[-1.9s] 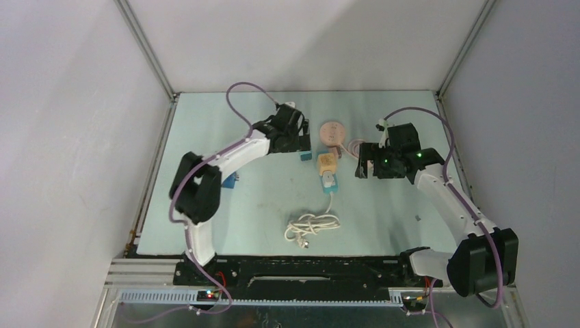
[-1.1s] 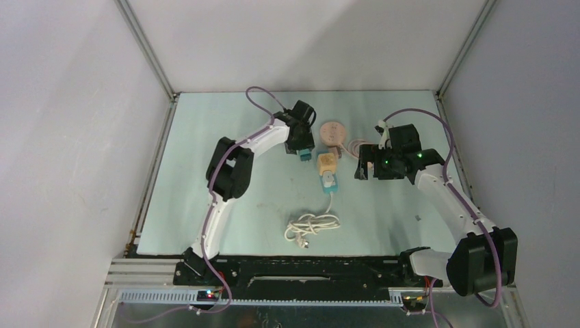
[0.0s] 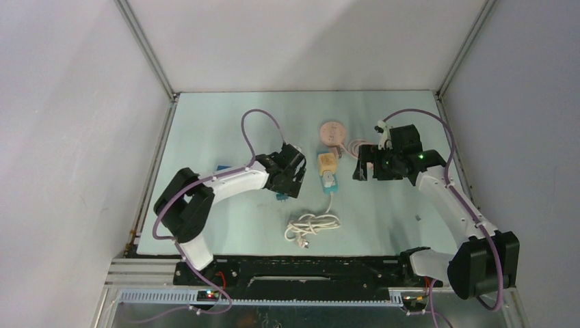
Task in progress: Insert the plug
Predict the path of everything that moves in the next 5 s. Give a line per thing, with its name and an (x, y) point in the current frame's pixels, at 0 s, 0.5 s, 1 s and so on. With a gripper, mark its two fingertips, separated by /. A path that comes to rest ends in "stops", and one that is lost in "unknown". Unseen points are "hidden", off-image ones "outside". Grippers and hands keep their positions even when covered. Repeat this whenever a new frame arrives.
small teal plug adapter: (283, 194) (283, 194) (288, 190) (292, 186) (307, 191) (314, 193) (317, 193) (332, 189) (341, 185) (324, 181) (339, 177)
teal power strip with orange cube: (328, 173) (328, 173) (328, 173) (328, 173) (328, 173) (328, 173) (328, 173) (328, 173) (324, 172) (303, 168) (303, 168)
robot's left gripper: (271, 186)/(292, 193) (277, 192)/(294, 192) (275, 179)/(285, 181) (282, 175)/(291, 181) (309, 185)/(314, 195) (313, 183)/(318, 194) (305, 174)/(319, 199) (288, 169)/(310, 184) (275, 165)/(298, 174) (265, 174)/(287, 180) (274, 172)/(289, 165)
robot's right gripper: (354, 176)/(378, 176) (352, 178)/(376, 177) (348, 179)/(371, 178) (337, 179)/(357, 178) (316, 183)/(330, 181) (307, 191)/(315, 190) (314, 190)/(317, 189) (353, 177)/(359, 177) (338, 184)/(343, 184) (313, 182)/(318, 182) (343, 175)/(347, 175)

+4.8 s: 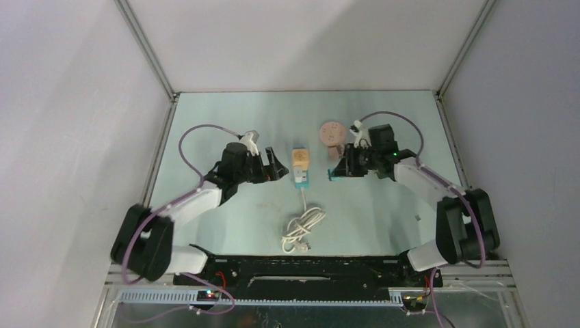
small teal plug adapter: (334, 175) (350, 180) (352, 181) (349, 181) (339, 183) (333, 187) (328, 192) stops
teal power strip with orange cube: (301, 168) (307, 169) (321, 169) (317, 169) stops
robot's left gripper: (268, 173)/(287, 170) (287, 160)/(298, 151) (314, 163)/(324, 154) (285, 145)/(304, 143) (299, 176)/(312, 183) (313, 191)/(318, 201) (320, 196)/(321, 200) stops
robot's right gripper: (333, 174)/(337, 174) (350, 181)/(354, 180) (352, 181)/(356, 181) (351, 182)/(355, 181) (342, 182)/(345, 180) (326, 197)/(327, 193) (323, 200)/(323, 196) (323, 202)/(329, 186) (324, 204)/(327, 193) (322, 203)/(322, 197) (321, 201)/(322, 198)

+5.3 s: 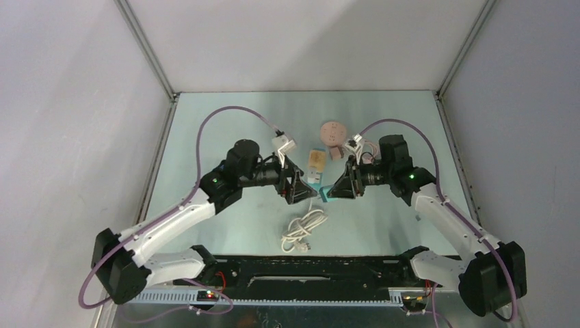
small teal plug adapter: (326, 193) (340, 182) (348, 177) (353, 176) (354, 178) (354, 179) (354, 179) (351, 166) (345, 160) (333, 175) (324, 186)
teal power strip with orange cube: (315, 169) (315, 169) (315, 169) (315, 169) (315, 169) (313, 173) (305, 183) stops
coiled white power cord: (304, 230) (304, 230) (304, 230) (304, 230) (304, 230) (302, 233) (294, 244) (293, 247) stops
robot's left gripper: (305, 175)/(317, 192) (288, 164)/(307, 176) (259, 167)/(281, 168) (271, 172)/(291, 174) (304, 148)/(326, 152) (309, 157)/(327, 162) (302, 170)/(316, 177) (293, 158)/(315, 168) (286, 159)/(304, 164) (300, 168)/(311, 176) (321, 182)/(323, 193)
robot's right gripper: (328, 193)/(329, 190) (340, 181)/(343, 180) (351, 178)/(355, 178) (352, 176)/(356, 176) (354, 178)/(358, 177) (354, 179)/(359, 178) (354, 178)/(358, 177) (352, 161)/(357, 161) (344, 159)/(348, 158) (336, 176)/(339, 173) (325, 188)/(326, 183)

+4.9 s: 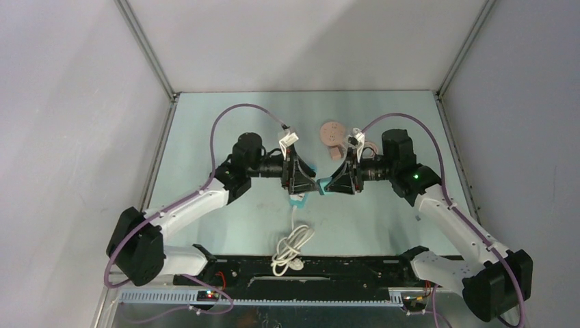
small teal plug adapter: (324, 186) (324, 185) (324, 185) (321, 185) (318, 185) (315, 186) (313, 190) stops
robot's left gripper: (316, 175)/(321, 187) (324, 188)/(324, 193) (323, 187)/(324, 192) (316, 183)/(317, 190) (315, 183)/(316, 190) (312, 189)/(313, 196) (308, 187)/(309, 195) stops
robot's right gripper: (325, 186)/(326, 182) (324, 189)/(325, 184) (323, 192)/(327, 177) (328, 184)/(337, 171) (328, 190)/(335, 172) (325, 194)/(330, 173) (319, 192)/(328, 180) (325, 194)/(334, 167) (318, 201)/(320, 171) (312, 198)/(312, 183) (309, 201)/(309, 184)

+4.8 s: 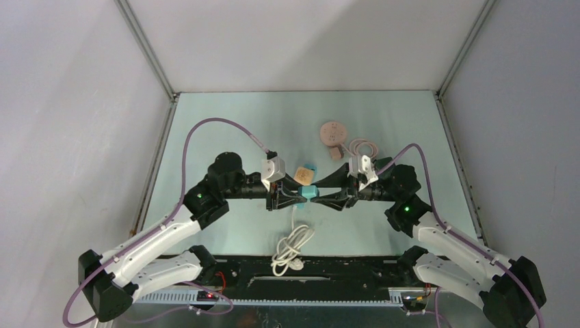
small teal plug adapter: (309, 192) (308, 192) (310, 191) (326, 181) (333, 180) (331, 186) (326, 187) (326, 182) (320, 179) (311, 183) (328, 165)
robot's left gripper: (307, 190)/(307, 198) (307, 191)/(308, 199) (302, 176)/(308, 205) (285, 163)/(303, 182) (287, 166)/(304, 175) (291, 166)/(302, 171) (293, 166)/(300, 168) (288, 166)/(299, 170) (276, 162)/(296, 171) (266, 163)/(287, 170) (272, 167)/(292, 173)
robot's right gripper: (310, 198)/(310, 186) (307, 195)/(307, 185) (308, 193)/(308, 186) (327, 187)/(330, 182) (335, 179)/(339, 175) (329, 186)/(333, 181) (325, 188)/(328, 183) (326, 183)/(329, 179) (318, 179)/(322, 175) (310, 182)/(313, 178) (328, 166)/(332, 162)

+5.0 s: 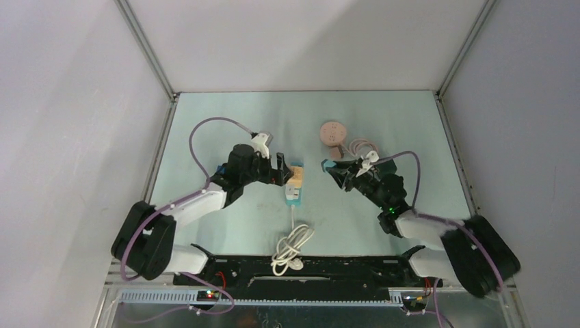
small teal plug adapter: (328, 165) (342, 172) (346, 184) (335, 188) (334, 183) (335, 185) (326, 188) (320, 191) (332, 178) (340, 178) (334, 181)
teal power strip with orange cube: (295, 184) (295, 184) (296, 184) (297, 185) (298, 185) (307, 188) (307, 188) (307, 188) (307, 188) (306, 186) (298, 183)
coiled white power cord: (292, 248) (292, 248) (292, 248) (292, 248) (292, 248) (292, 248) (292, 248) (292, 248) (292, 248) (288, 246) (283, 240)
robot's left gripper: (272, 167)/(292, 172) (281, 164)/(296, 160) (300, 161)/(311, 157) (300, 162)/(315, 161) (296, 166)/(308, 163) (307, 171)/(319, 168) (287, 155)/(304, 157) (265, 179)/(283, 183) (280, 214)/(296, 221) (291, 212)/(292, 212) (270, 200)/(270, 200)
robot's right gripper: (328, 165)/(332, 161) (346, 170)/(350, 166) (345, 183)/(350, 180) (334, 187)/(338, 183) (334, 182)/(337, 178) (334, 185)/(338, 181) (328, 189)/(331, 184) (319, 190)/(322, 186) (330, 179)/(334, 176) (339, 178)/(344, 174) (335, 184)/(339, 180)

